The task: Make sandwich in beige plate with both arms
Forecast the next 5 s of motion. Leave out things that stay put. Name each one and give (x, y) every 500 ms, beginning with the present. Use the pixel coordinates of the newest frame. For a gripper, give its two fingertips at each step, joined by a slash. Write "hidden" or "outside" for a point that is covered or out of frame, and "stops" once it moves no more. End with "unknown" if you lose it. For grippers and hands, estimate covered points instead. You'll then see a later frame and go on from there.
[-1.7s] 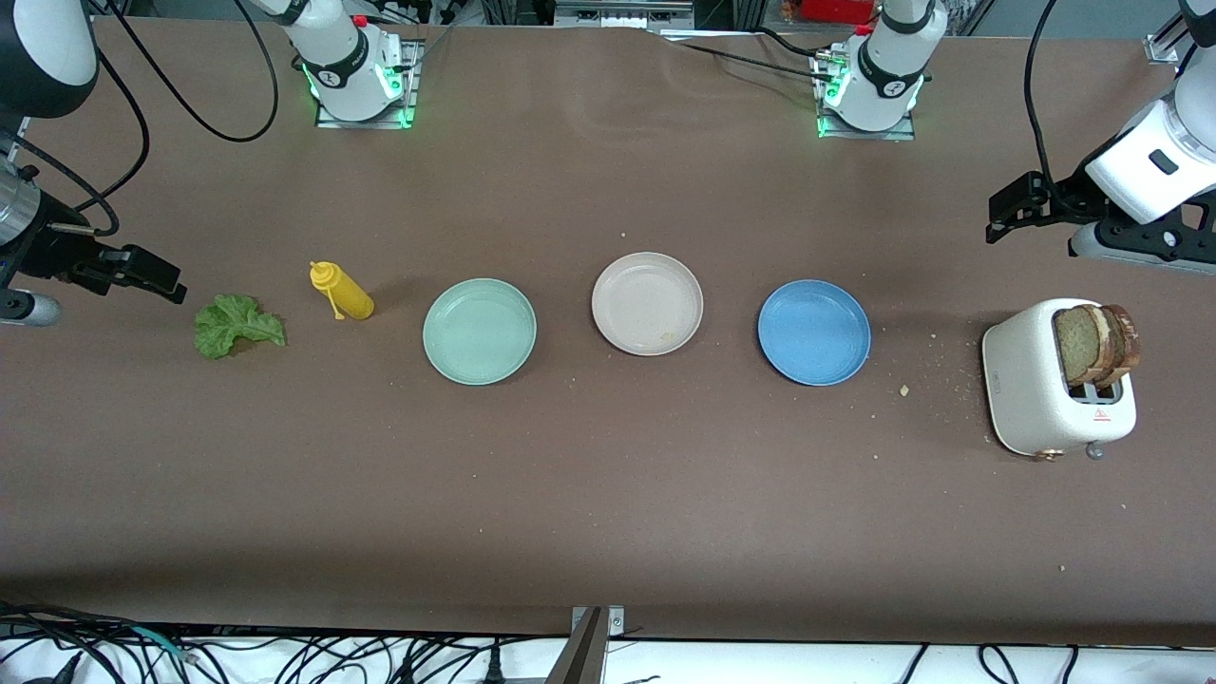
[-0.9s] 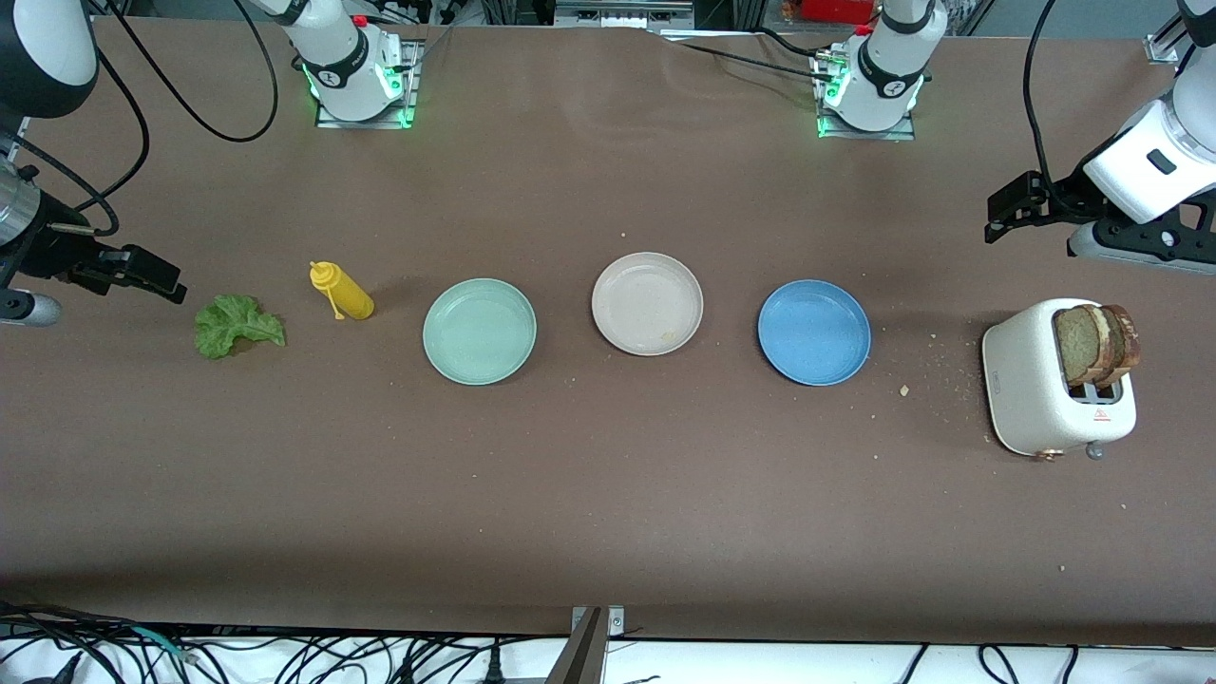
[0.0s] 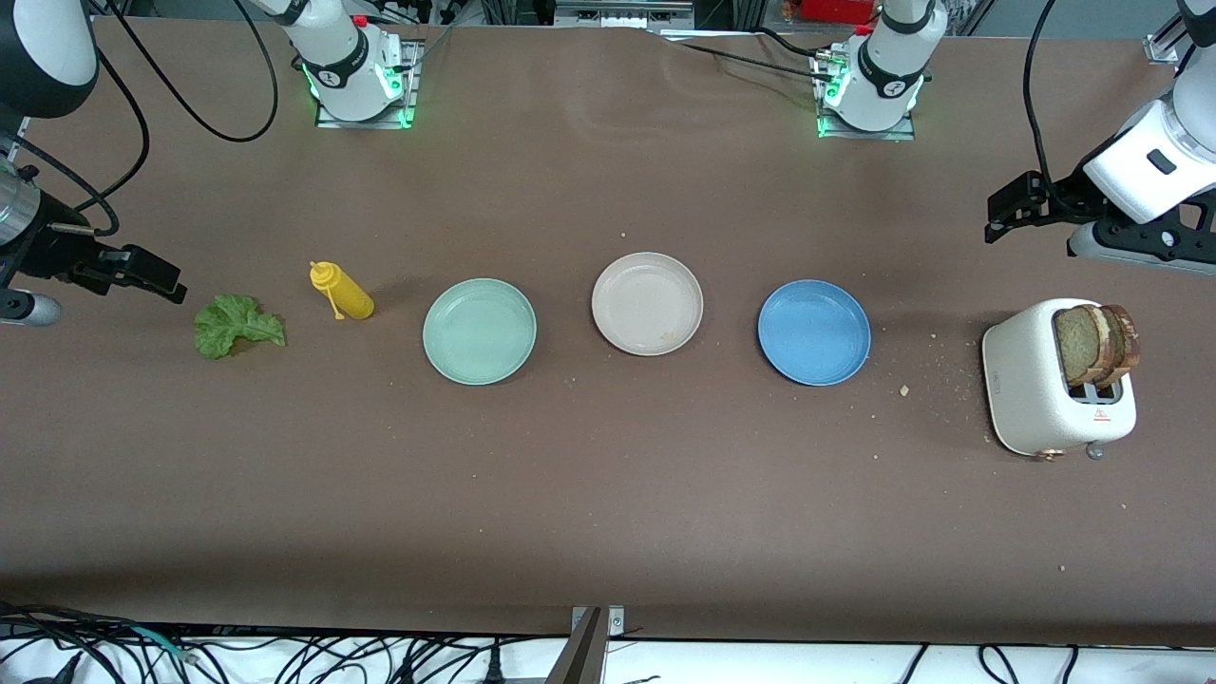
robot's left gripper: (990, 235)/(1065, 248) (990, 235)/(1066, 248) (990, 235)/(1066, 248) (992, 236)/(1068, 248) (993, 237)/(1069, 249) (983, 237)/(1057, 250) (984, 236)/(1058, 249) (997, 250)/(1073, 258) (1068, 307)/(1143, 310) (1075, 331)/(1143, 335) (1059, 330)/(1122, 334)

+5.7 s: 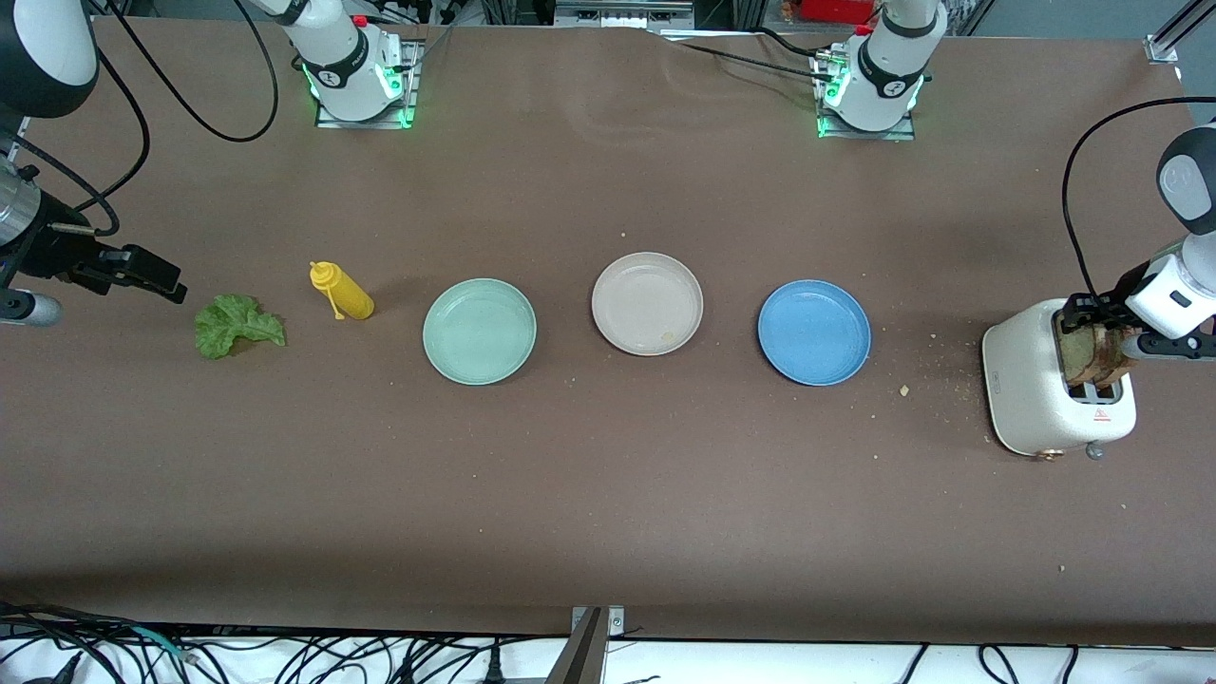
bread slice: (1083, 344) (1098, 336) (1081, 326) (925, 309) (770, 292) (677, 287) (658, 297) (642, 304) stops
robot's left gripper: (1063, 327)/(1093, 328) (1099, 320)/(1106, 321) (1119, 296)/(1125, 297) (950, 281)/(955, 284) (767, 258)/(771, 260) (680, 279)/(683, 282) (660, 290)/(663, 293) (663, 289)/(684, 310) (699, 308)/(733, 341) (778, 322)/(826, 354) (887, 305)/(958, 328)
robot's right gripper: (110, 288)/(179, 296) (110, 288)/(179, 296) (110, 288)/(179, 296) (110, 288)/(179, 296) (109, 288)/(177, 296) (114, 291)/(182, 300) (127, 297)/(193, 305) (143, 301)/(208, 309) (171, 311)/(232, 296) (216, 304)/(244, 258) (265, 293)/(273, 241)

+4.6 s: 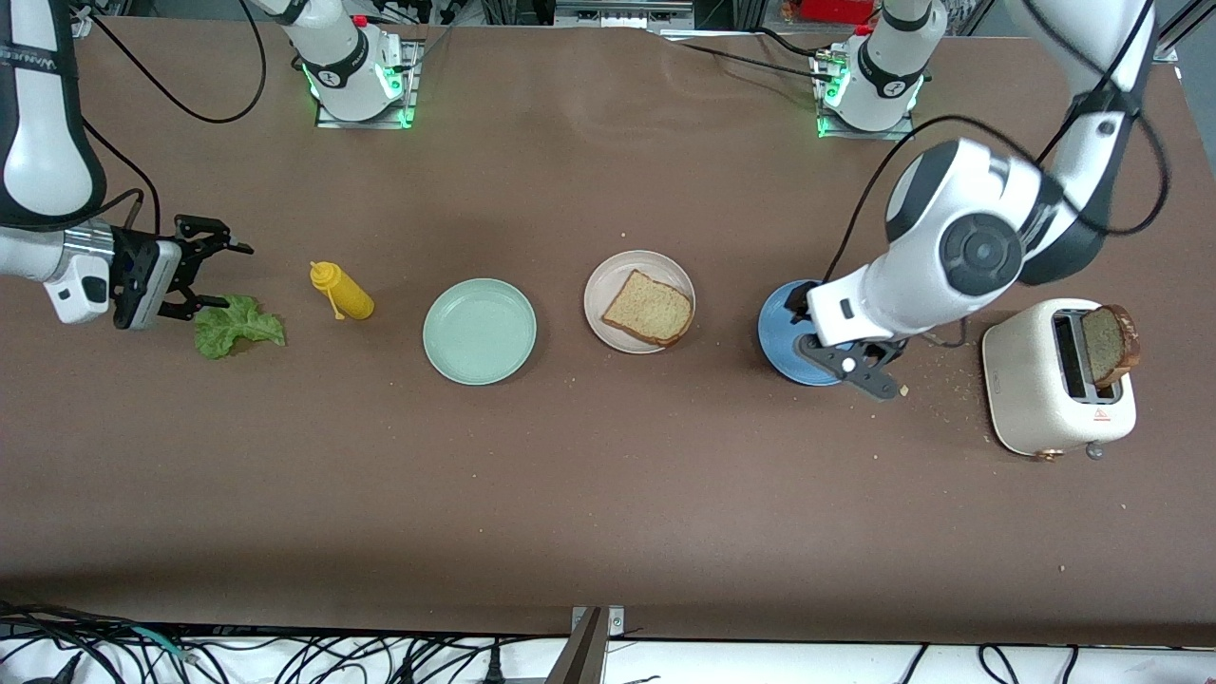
yellow mustard bottle: (342, 291) (342, 291) (342, 291) (342, 291) (342, 292) (349, 301) (371, 324) (421, 335) (508, 318) (558, 301) (576, 303)
robot's left gripper: (797, 317)/(851, 348) (924, 302)/(998, 322) (969, 255)/(1045, 262) (963, 235)/(1038, 242) (966, 232)/(1040, 238) (967, 240)/(1042, 246) (955, 238)/(1030, 244) (910, 214)/(986, 224) (944, 221)/(1018, 229) (945, 218)/(1017, 231) (945, 240)/(1016, 254)
robot's right gripper: (229, 300)/(250, 251) (271, 293)/(278, 241) (303, 300)/(306, 251) (329, 311)/(332, 262) (345, 316)/(348, 268) (356, 308)/(357, 291) (367, 333)/(368, 326) (417, 344)/(418, 340) (497, 317)/(499, 313) (553, 304)/(554, 301) (565, 310)/(566, 308)

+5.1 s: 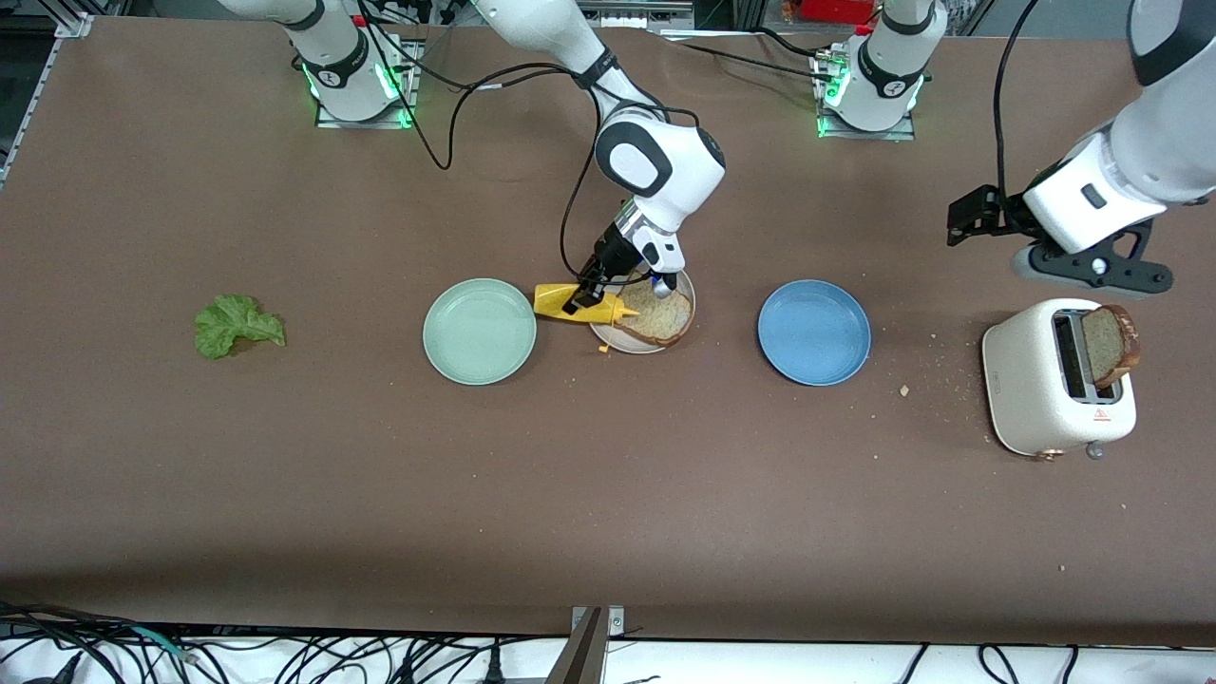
yellow mustard bottle: (581, 304) (578, 311) (500, 329) (415, 329) (322, 283) (315, 263) (320, 264) stops
robot's right gripper: (567, 309)/(568, 307) (564, 316)/(565, 313) (494, 337)/(496, 333) (398, 331)/(399, 327) (334, 284)/(335, 279) (329, 262)/(329, 258) (340, 267)/(340, 263) (340, 272)/(340, 265) (336, 287)/(337, 250) (312, 298)/(316, 251) (259, 314)/(264, 264)

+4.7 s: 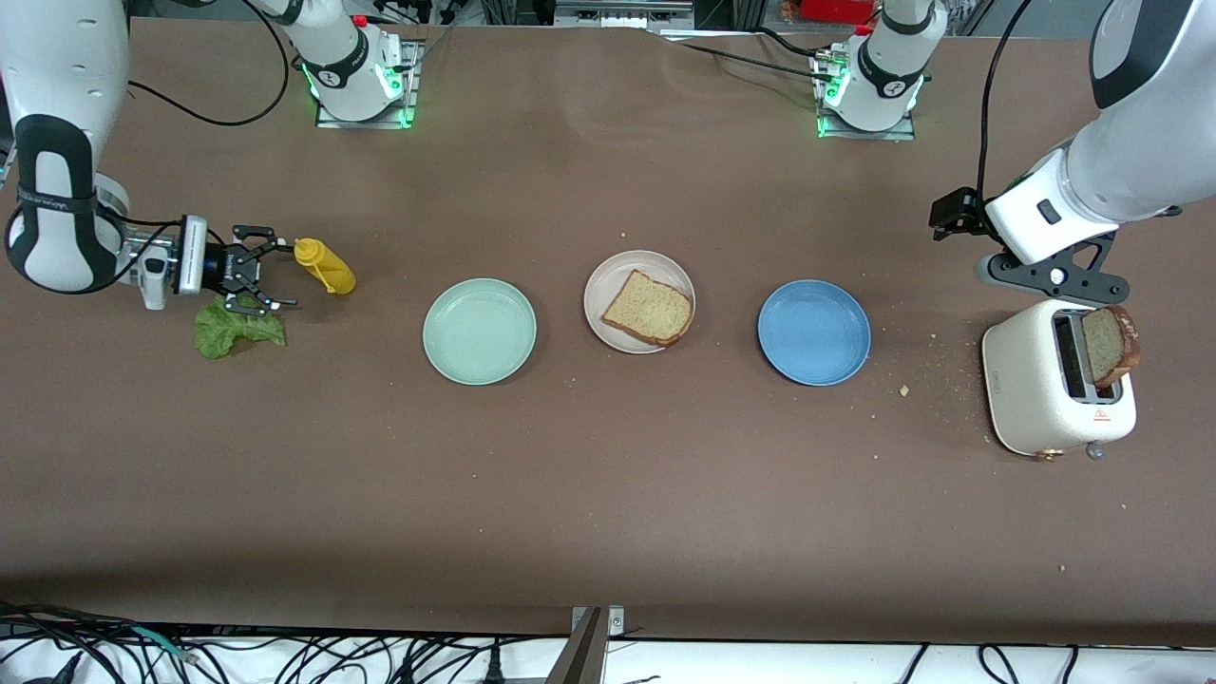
green lettuce leaf: (237, 325) (237, 325) (237, 325) (237, 325) (237, 325) (237, 325) (237, 325) (237, 325) (234, 327) (212, 349) (199, 345)
robot's right gripper: (297, 299)/(301, 251) (238, 325)/(244, 274) (186, 353)/(208, 307) (191, 361)/(218, 319) (197, 362)/(228, 324) (181, 381)/(227, 349) (206, 362)/(251, 338) (219, 347)/(262, 325) (239, 339)/(248, 334) (215, 356)/(218, 354) (211, 350)/(214, 349)

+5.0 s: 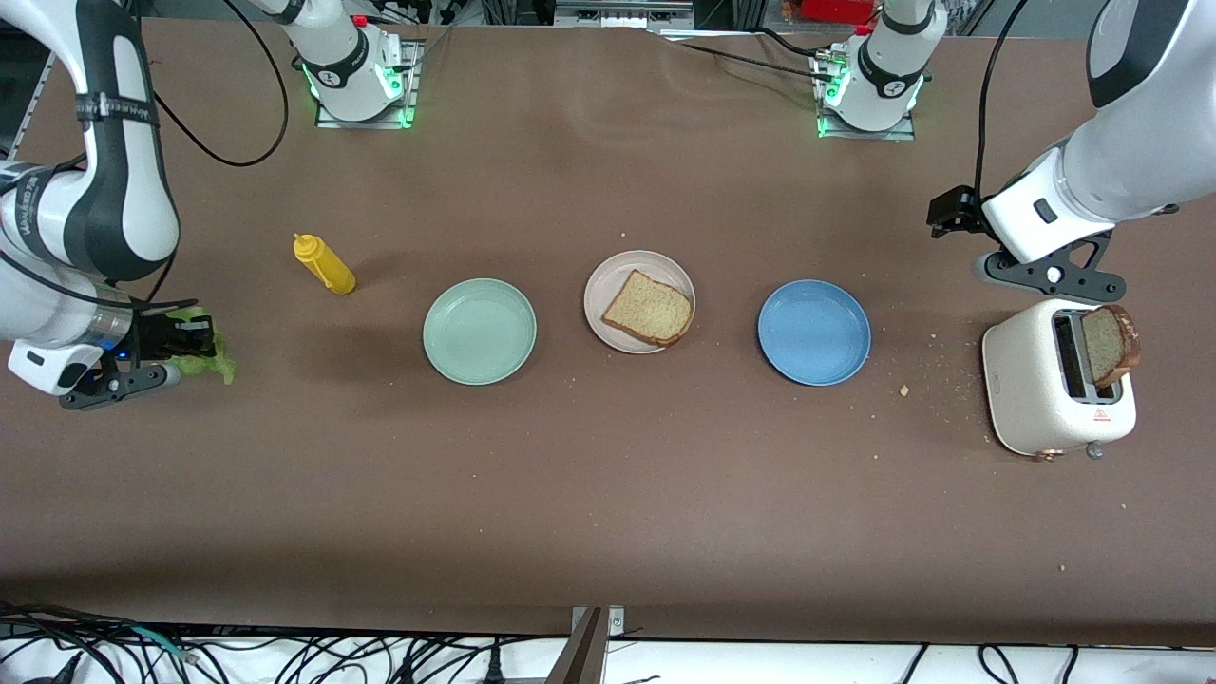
bread slice: (1110, 344) (1110, 344) (1110, 344) (1110, 344) (1110, 344) (1110, 344) (1110, 344) (1117, 344) (1157, 326) (1066, 298) (937, 271)
green lettuce leaf: (198, 346) (336, 305) (508, 287) (598, 286) (640, 288) (645, 296) stops
robot's left gripper: (938, 229)/(1012, 245) (948, 239)/(1021, 252) (992, 262)/(1067, 269) (999, 264)/(1072, 269) (1082, 271)/(1154, 264) (1128, 298)/(1194, 295) (1099, 342)/(1157, 344) (1104, 333)/(1123, 335) (1165, 307)/(1171, 308) (1129, 265)/(1133, 266) (958, 248)/(960, 250)
robot's right gripper: (210, 350)/(213, 349) (340, 322)/(343, 322) (514, 302)/(516, 304) (606, 308)/(607, 310) (635, 302)/(636, 305) (637, 294)/(646, 317) (546, 291)/(571, 337) (329, 296)/(382, 324) (198, 306)/(260, 311) stops

